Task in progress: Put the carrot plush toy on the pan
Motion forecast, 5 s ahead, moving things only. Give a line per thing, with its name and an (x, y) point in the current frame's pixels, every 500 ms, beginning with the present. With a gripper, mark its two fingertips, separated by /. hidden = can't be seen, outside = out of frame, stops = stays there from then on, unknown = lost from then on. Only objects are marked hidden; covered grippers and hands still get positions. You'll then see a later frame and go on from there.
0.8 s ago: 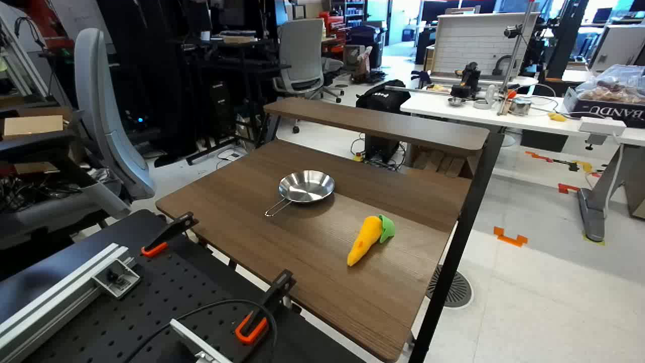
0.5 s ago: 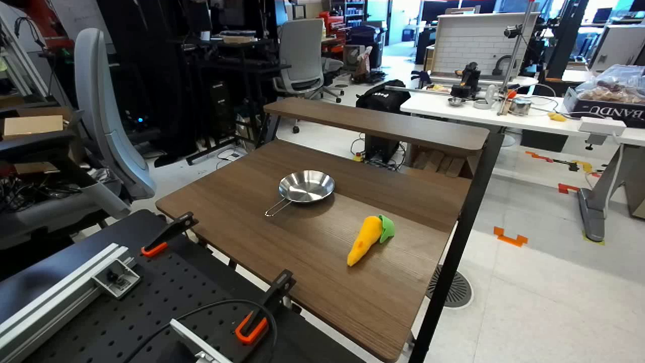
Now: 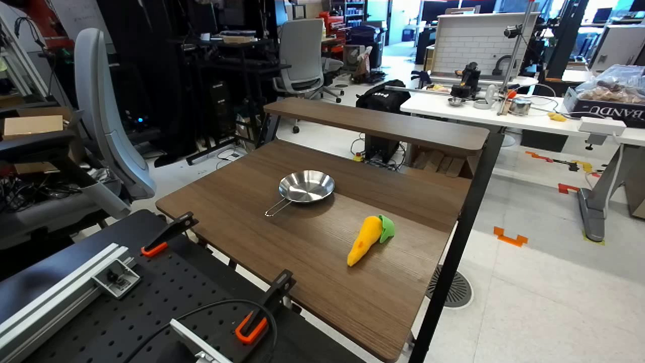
orange carrot plush toy: (370, 238) (370, 238) (370, 238) (370, 238) (370, 238) (370, 238) (370, 238) (370, 238) (369, 228) (369, 215) (368, 202)
gripper: (208, 30)/(167, 31) (260, 63)/(216, 62) (320, 129)/(273, 119) (366, 184)/(318, 168) (381, 208)/(335, 193) (379, 220)/(338, 206) (376, 234)/(335, 220) (376, 240)/(336, 226) (371, 249)/(340, 237) (362, 244)/(354, 241) (363, 218)/(359, 216)

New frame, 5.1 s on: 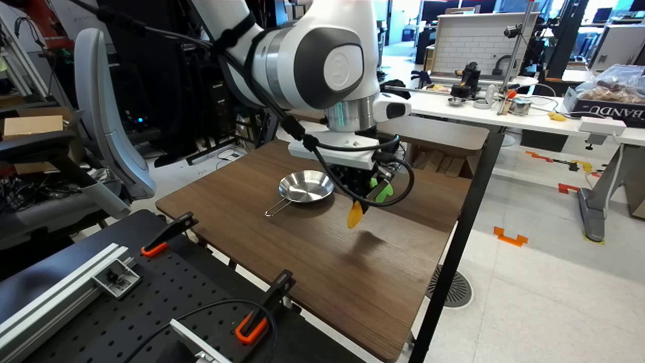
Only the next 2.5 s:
orange carrot plush toy: (368, 201) (349, 187) (330, 173) (315, 166) (309, 177) (306, 184)
gripper: (363, 213)/(359, 212) (345, 185)/(341, 184) (324, 173)/(321, 172) (313, 173)/(310, 173) (316, 181)/(298, 179) (323, 181)/(289, 177)

